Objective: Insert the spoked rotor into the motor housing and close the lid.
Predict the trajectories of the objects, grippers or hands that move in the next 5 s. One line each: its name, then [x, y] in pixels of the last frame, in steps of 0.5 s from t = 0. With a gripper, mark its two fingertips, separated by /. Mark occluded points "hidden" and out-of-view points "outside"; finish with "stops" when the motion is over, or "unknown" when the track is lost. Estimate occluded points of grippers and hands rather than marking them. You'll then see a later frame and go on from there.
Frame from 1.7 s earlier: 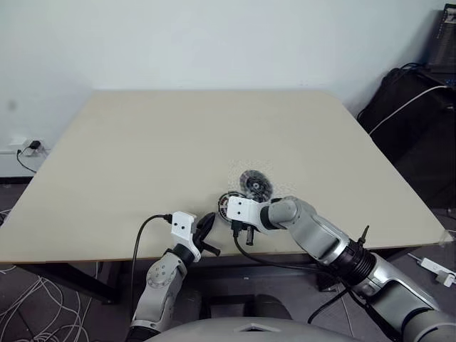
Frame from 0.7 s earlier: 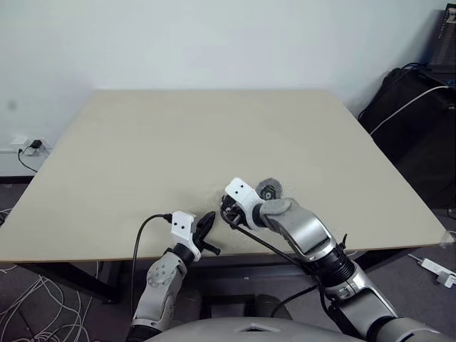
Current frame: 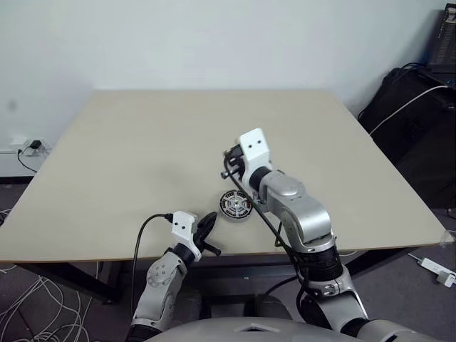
grey round lid: hidden hidden [259, 191] [240, 198] [233, 203] stops
right gripper: [224, 154]/[228, 151] [240, 175]/[243, 172] [256, 197]/[259, 194] [239, 195]/[242, 192] [230, 189]/[234, 185] [228, 187]/[238, 176] [227, 205]/[244, 186] [228, 208]/[244, 190] stops

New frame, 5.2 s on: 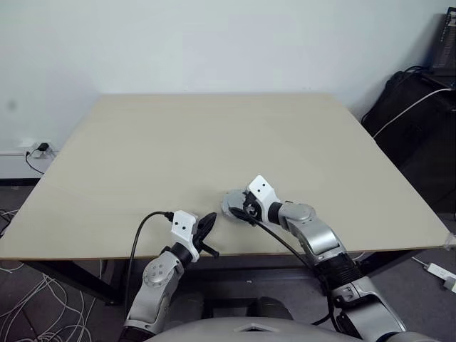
grey round lid: [237, 203] [237, 203] [237, 203] [237, 204] [240, 203] [243, 202] [243, 203] [242, 203] [241, 203] [243, 204] [247, 205]
grey round motor housing: [237, 207] [237, 207] [237, 207] [237, 207] [240, 206] [243, 206] [243, 206] [242, 206] [241, 206] [243, 207] [247, 209]
left gripper: [214, 212]/[217, 213] [214, 212]/[217, 213] [214, 213]/[217, 214] [214, 213]/[217, 214] [214, 213]/[217, 214] [214, 213]/[217, 214] [219, 209]/[222, 210] [229, 203]/[230, 205] [238, 196]/[239, 199] [242, 196]/[243, 199] [245, 198]/[246, 200]
right gripper: [229, 208]/[244, 192] [229, 208]/[244, 193] [229, 209]/[244, 194] [229, 207]/[244, 190] [231, 206]/[246, 190] [234, 206]/[248, 190] [234, 206]/[248, 190] [234, 206]/[247, 190] [234, 205]/[247, 190] [235, 207]/[249, 192] [237, 211]/[252, 196]

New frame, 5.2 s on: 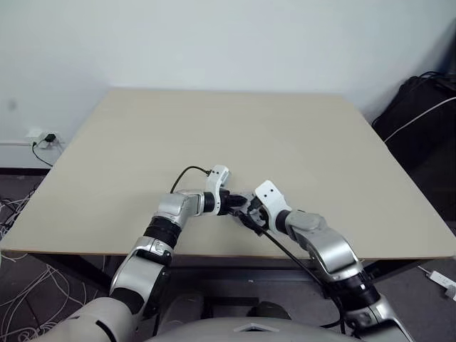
grey round lid: [248, 206] [250, 207] [247, 207] [243, 207] [240, 207] [236, 207] [236, 205] [235, 204] [242, 199] [242, 187] [226, 183]
grey round motor housing: [248, 209] [250, 211] [247, 211] [243, 210] [240, 210] [236, 210] [236, 209] [235, 208] [242, 203] [242, 191] [226, 188]
left gripper: [246, 198]/[247, 200] [248, 198]/[249, 200] [248, 199]/[249, 200] [241, 199]/[242, 200] [232, 198]/[234, 200] [224, 198]/[225, 200] [221, 199]/[223, 202] [216, 193]/[218, 195] [197, 178]/[200, 179] [201, 192]/[203, 199] [209, 186]/[211, 201]
right gripper: [237, 212]/[254, 197] [256, 233]/[273, 220] [258, 209]/[280, 215] [249, 211]/[267, 219] [239, 210]/[252, 221] [229, 209]/[238, 224] [235, 201]/[242, 215] [238, 203]/[244, 215] [247, 198]/[252, 210] [247, 186]/[252, 202] [232, 182]/[238, 199]

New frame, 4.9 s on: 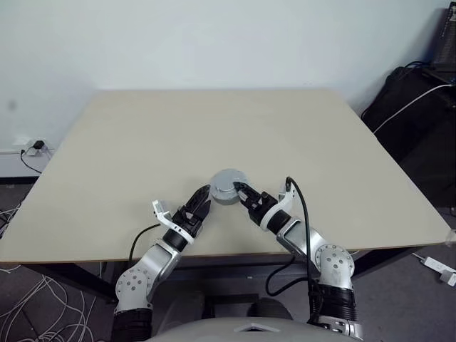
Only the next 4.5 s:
grey round lid: [229, 183] [217, 188] [211, 196] [207, 202] [180, 170] [178, 168] [174, 172] [170, 179] stops
grey round motor housing: [229, 188] [217, 193] [211, 201] [207, 206] [180, 173] [178, 171] [174, 176] [170, 183] stops
left gripper: [209, 185]/[211, 200] [209, 187]/[209, 205] [206, 189]/[204, 208] [202, 195]/[199, 211] [176, 163]/[177, 175] [174, 159]/[175, 171] [171, 161]/[172, 176] [158, 206]/[179, 199] [157, 204]/[186, 206] [151, 204]/[180, 204]
right gripper: [234, 182]/[240, 199] [222, 186]/[230, 204] [217, 195]/[225, 211] [227, 198]/[232, 208] [242, 210]/[267, 201] [242, 215]/[267, 205] [240, 217]/[265, 207] [240, 219]/[265, 210] [270, 209]/[299, 207] [281, 214]/[313, 215]

